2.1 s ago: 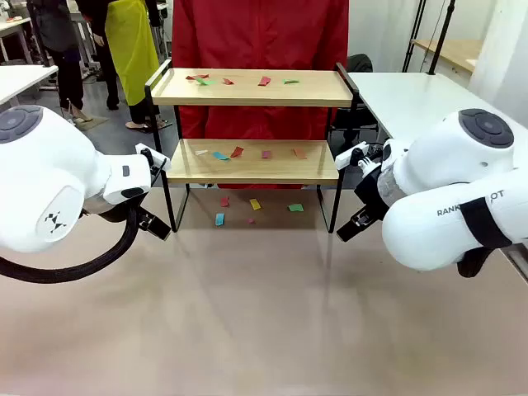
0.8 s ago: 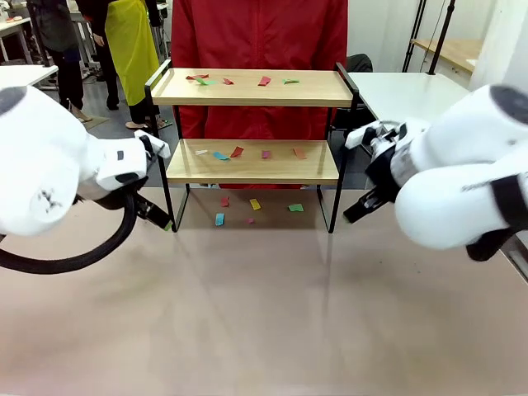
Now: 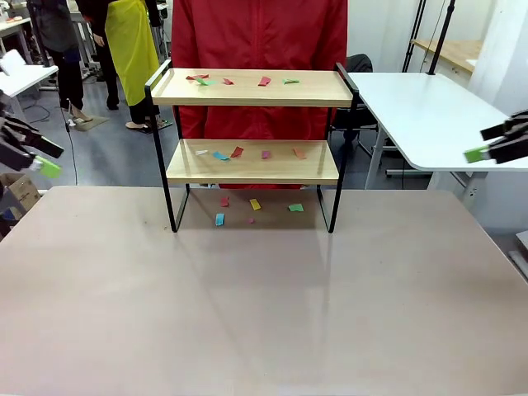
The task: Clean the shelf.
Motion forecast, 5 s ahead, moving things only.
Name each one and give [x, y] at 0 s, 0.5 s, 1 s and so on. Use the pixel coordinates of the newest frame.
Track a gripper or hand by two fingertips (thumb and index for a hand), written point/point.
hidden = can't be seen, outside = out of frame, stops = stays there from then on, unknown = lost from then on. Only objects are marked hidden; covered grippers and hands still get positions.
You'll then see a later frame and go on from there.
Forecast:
robot's left gripper: [62, 174]/[64, 155] [62, 182]/[68, 158] [60, 185]/[66, 161] [49, 181]/[56, 158] [33, 175]/[46, 152] [36, 174]/[51, 151] [31, 170]/[48, 146] [20, 158]/[38, 132] stops
robot's right gripper: [478, 138]/[461, 156] [505, 148]/[495, 166] [505, 147]/[494, 165] [521, 129]/[511, 144] [491, 139]/[488, 159] [477, 162]/[477, 181] [483, 157]/[483, 176] [491, 144]/[491, 163] stops

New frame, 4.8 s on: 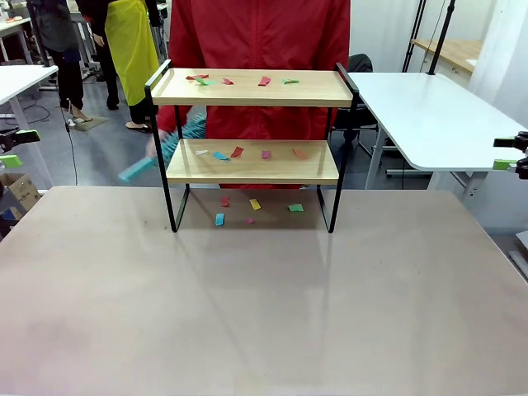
turquoise microfiber duster: [170, 148] [129, 107] [128, 103] [127, 102] stops
hand on the left: [152, 158]/[153, 167] [111, 110]/[105, 122] [111, 107]/[105, 120] [110, 107]/[104, 120] [108, 106]/[103, 120] [107, 106]/[102, 120] stops
robot's left gripper: [22, 161]/[39, 136] [22, 161]/[39, 136] [22, 161]/[39, 136] [22, 161]/[39, 136] [31, 119]/[42, 95] [88, 35]/[75, 24] [106, 45]/[77, 31] [87, 69]/[50, 50] [87, 89]/[49, 71] [94, 92]/[57, 75] [98, 120]/[60, 110]

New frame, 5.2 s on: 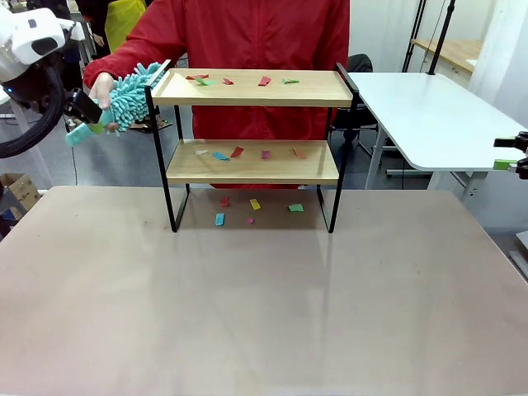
turquoise microfiber duster: [123, 101] [123, 101] [123, 101] [122, 102] [120, 104] [120, 105] [120, 103] [104, 101] [77, 125] [58, 165] [70, 220]
hand on the left: [104, 108]/[101, 122] [104, 108]/[101, 122] [104, 109]/[101, 122] [99, 106]/[101, 120] [120, 120]/[130, 136] [167, 157]/[171, 167] outside outside outside outside outside
robot's left gripper: [99, 130]/[61, 121] [96, 135]/[65, 129] [91, 137]/[83, 136] [91, 137]/[85, 135] [89, 137]/[84, 136] [90, 138]/[85, 137] [90, 138]/[85, 137] [63, 119]/[58, 118] outside outside outside

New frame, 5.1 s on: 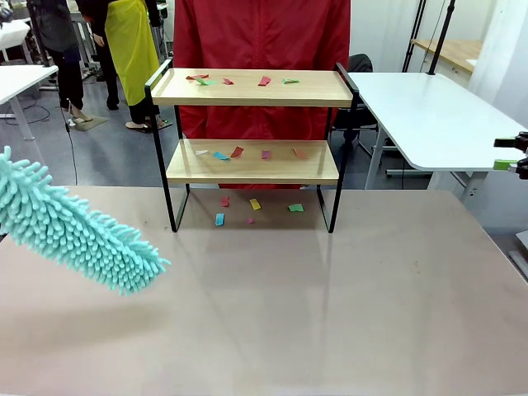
turquoise microfiber duster: [73, 231] [72, 237] [71, 241] [71, 241] [71, 241] [72, 241] [97, 241] [167, 243] [234, 239] [256, 235] [275, 245]
robot's left gripper: outside outside outside outside outside outside outside [24, 220]/[29, 216] [128, 269]/[129, 265] [153, 264]/[153, 261] [201, 274]/[199, 270]

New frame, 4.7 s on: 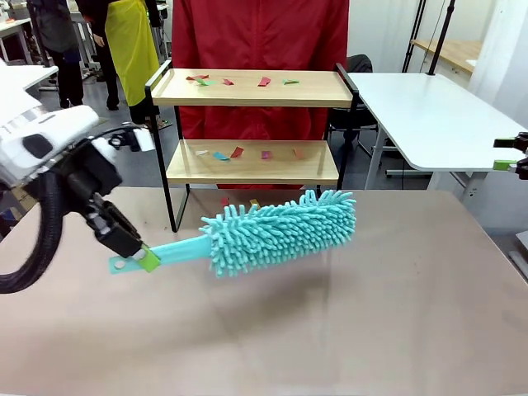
turquoise microfiber duster: [257, 236] [288, 251] [269, 247] [292, 233] [292, 219] [292, 205] [297, 202] [300, 213] [297, 214] [278, 212] [246, 209]
robot's left gripper: [155, 264]/[154, 261] [215, 279]/[212, 275] [220, 276]/[214, 274] [265, 269]/[259, 268] [279, 253]/[272, 253] [287, 234]/[281, 234] [305, 234]/[299, 234] [309, 258]/[304, 258] [310, 258]/[305, 258] [293, 255]/[287, 255] [248, 249]/[243, 250]

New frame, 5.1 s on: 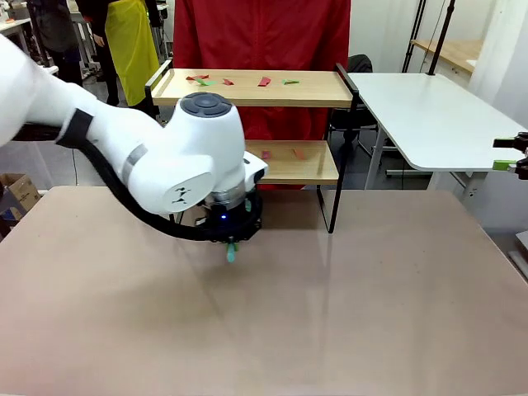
turquoise microfiber duster: [238, 209] [200, 207] [186, 206] [194, 207] [211, 208] [228, 209] [221, 216] [197, 226] [156, 230] [66, 216] [45, 205]
robot's left gripper: [239, 248]/[233, 249] [196, 247]/[191, 248] [174, 244]/[168, 244] [178, 243]/[173, 243] [195, 235]/[189, 235] [194, 234]/[189, 233] [164, 246]/[162, 244] [138, 242]/[139, 239] [57, 210]/[58, 207] outside outside

